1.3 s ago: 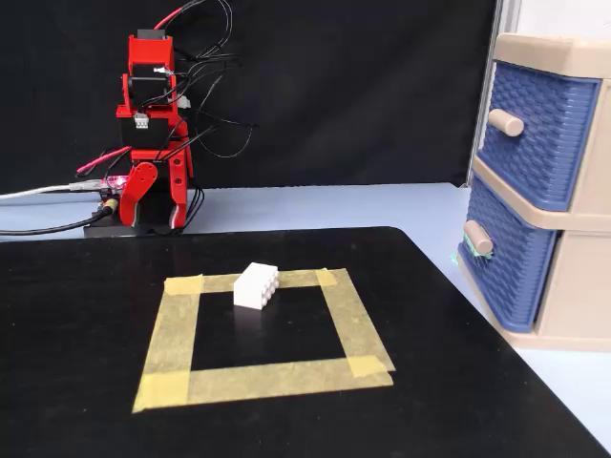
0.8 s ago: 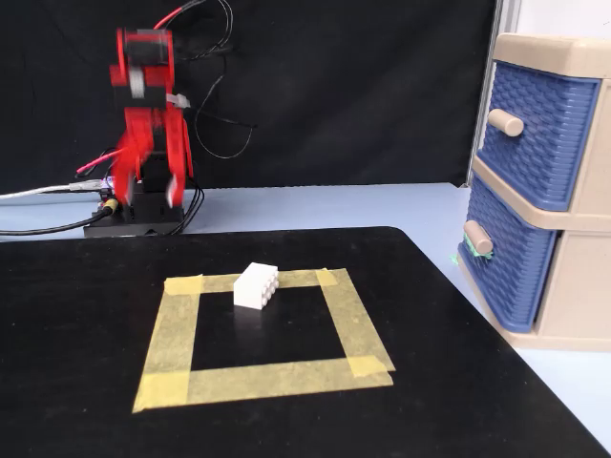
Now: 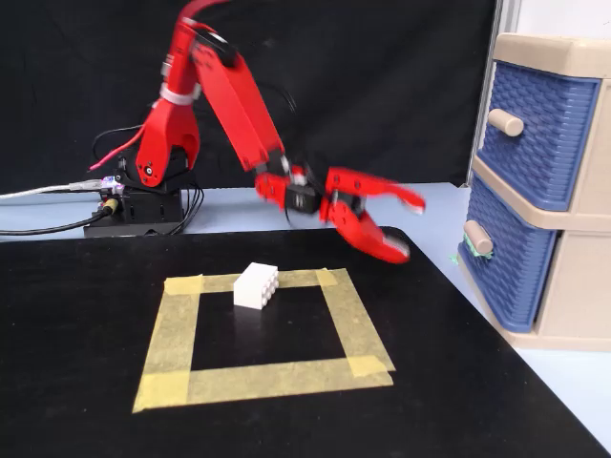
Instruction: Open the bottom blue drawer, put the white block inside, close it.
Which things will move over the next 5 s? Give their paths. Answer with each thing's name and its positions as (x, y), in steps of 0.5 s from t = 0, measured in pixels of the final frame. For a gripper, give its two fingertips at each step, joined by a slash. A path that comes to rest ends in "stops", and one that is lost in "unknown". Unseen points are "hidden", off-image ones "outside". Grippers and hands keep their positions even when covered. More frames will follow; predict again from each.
white block: (256, 286) (256, 286) (256, 286) (256, 286) (255, 286) (253, 286) (251, 286) (292, 257) (396, 183) hidden hidden
blue drawer with green-marked handle: (571, 252) (571, 252) (558, 251) (509, 247) (466, 244) (466, 244) (466, 244) (466, 244) (466, 244) (466, 244) (494, 246)
red robot gripper: (424, 207)/(408, 258) (461, 209)/(451, 262) (472, 213)/(464, 261) (422, 219)/(407, 255) (359, 230)/(335, 260) (327, 256)/(293, 272) (295, 282)/(250, 283) (318, 265)/(267, 264) (422, 182)/(372, 197) (382, 160)/(330, 169) (379, 180)/(325, 187)

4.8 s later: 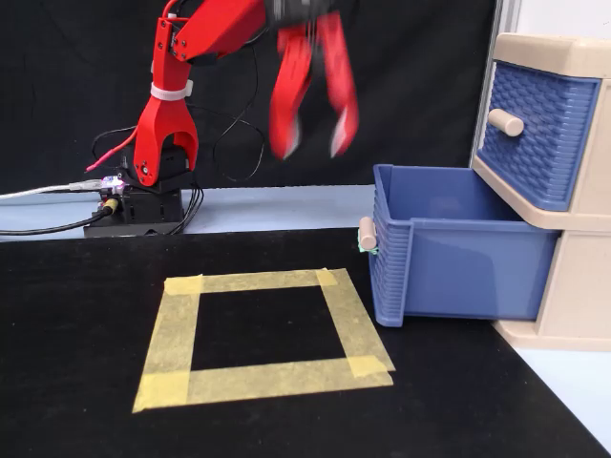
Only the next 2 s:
blue drawer with green-marked handle: (466, 244) (536, 249) (551, 250) (566, 252) (576, 253)
red robot gripper: (336, 156)/(283, 157) (444, 216)/(389, 232) (342, 223)/(289, 232) (241, 230)/(190, 233) (180, 234)/(131, 233)

